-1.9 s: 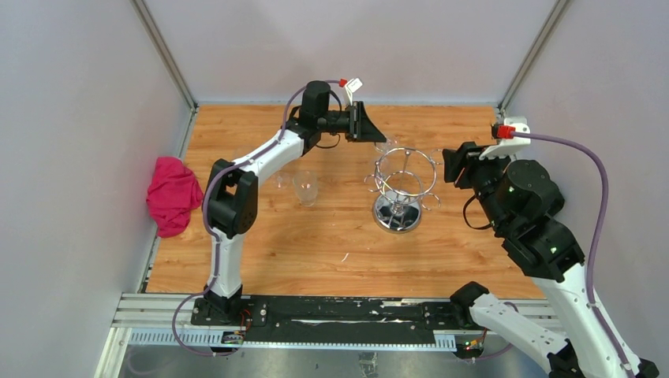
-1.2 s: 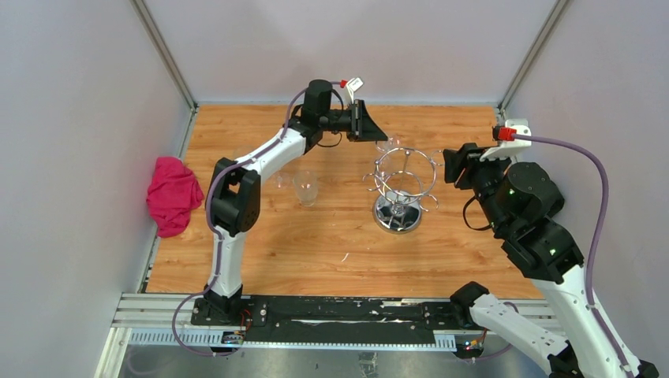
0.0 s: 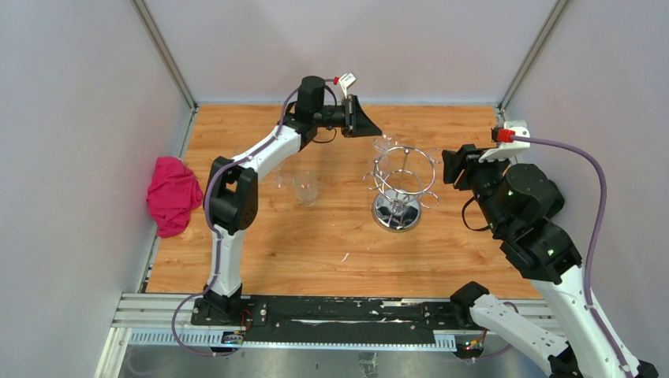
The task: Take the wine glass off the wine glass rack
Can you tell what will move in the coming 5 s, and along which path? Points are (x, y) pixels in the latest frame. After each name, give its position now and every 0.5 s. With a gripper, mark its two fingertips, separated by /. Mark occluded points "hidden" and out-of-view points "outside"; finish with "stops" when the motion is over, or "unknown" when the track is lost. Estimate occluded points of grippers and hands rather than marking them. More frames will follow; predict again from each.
clear wine glass: (383, 146) (382, 145) (381, 143) (380, 139) (379, 138) (379, 135) (374, 122) (365, 94) (358, 66) (353, 64) (351, 64)
robot's left gripper: (381, 133)/(382, 133) (381, 133)/(382, 132) (376, 128)/(377, 127) (373, 128)/(373, 128) (372, 128)/(373, 127) (374, 120)/(374, 120) (367, 107)/(367, 106) (360, 72)/(360, 72) (345, 45)/(345, 45) (337, 42)/(337, 41) (333, 42)/(332, 42)
robot's right gripper: (444, 149)/(463, 148) (443, 149)/(462, 148) (442, 149)/(460, 149) (442, 149)/(461, 149) (436, 149)/(456, 148) (436, 149)/(455, 149) (433, 149)/(452, 148) (424, 148)/(443, 147) (426, 119)/(446, 119) (415, 86)/(423, 88) (410, 72)/(402, 77)

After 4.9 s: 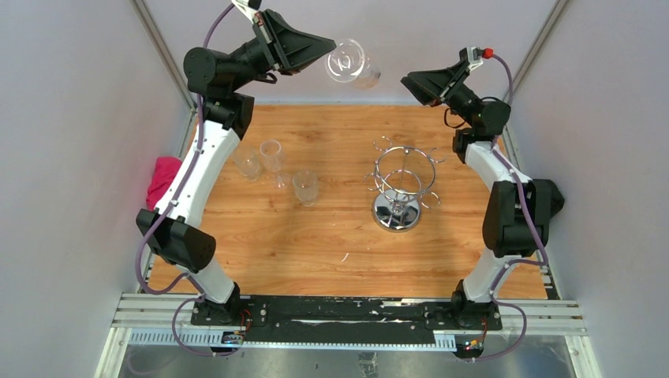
clear wine glass: (351, 64) (351, 66) (351, 68) (354, 71) (358, 71) (368, 77) (366, 87) (365, 94) (370, 99) (378, 99) (400, 102)
robot's left gripper: (333, 42)/(333, 42) (331, 44)/(330, 44) (330, 46)/(329, 46) (330, 50)/(329, 50) (330, 43)/(328, 42) (328, 47)/(327, 47) (326, 58)/(324, 57) (334, 68)/(318, 68) (337, 44)/(331, 44) (294, 69)/(310, 62) (239, 102)/(267, 94)
robot's right gripper: (410, 72)/(403, 77) (403, 68)/(391, 72) (388, 72)/(377, 77) (392, 70)/(380, 73) (393, 69)/(382, 73) (399, 78)/(392, 80) (396, 85)/(390, 87) (393, 93)/(388, 94) (395, 101)/(391, 101) (386, 105)/(386, 104) (402, 92)/(405, 92)

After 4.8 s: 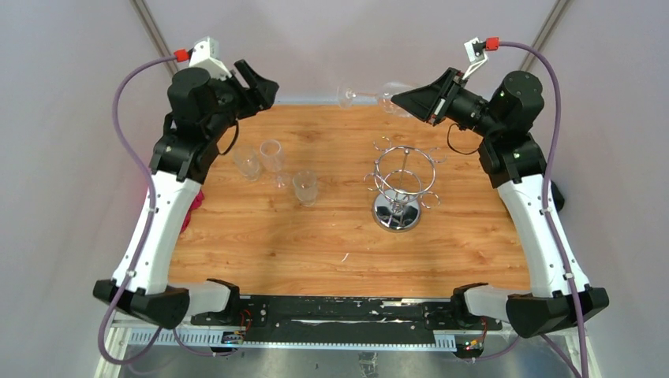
clear wine glass: (383, 99) (424, 106) (453, 123) (462, 145) (464, 154) stops
robot's left gripper: (254, 90)/(276, 82) (234, 108)/(266, 101) (236, 109)/(269, 103) (239, 111)/(274, 104) (241, 112)/(276, 106) (243, 113)/(277, 107) (244, 113)/(278, 107) (245, 114)/(279, 108) (245, 114)/(279, 108) (245, 114)/(279, 109) (246, 119)/(279, 114)
robot's right gripper: (394, 96)/(396, 96) (422, 99)/(427, 99) (450, 119)/(455, 119) (455, 130)/(460, 130) (455, 145)/(460, 146) (455, 150)/(460, 151) (455, 151)/(459, 152) (455, 151)/(459, 152) (453, 145)/(465, 148) (452, 139)/(473, 144) (462, 125)/(491, 132)

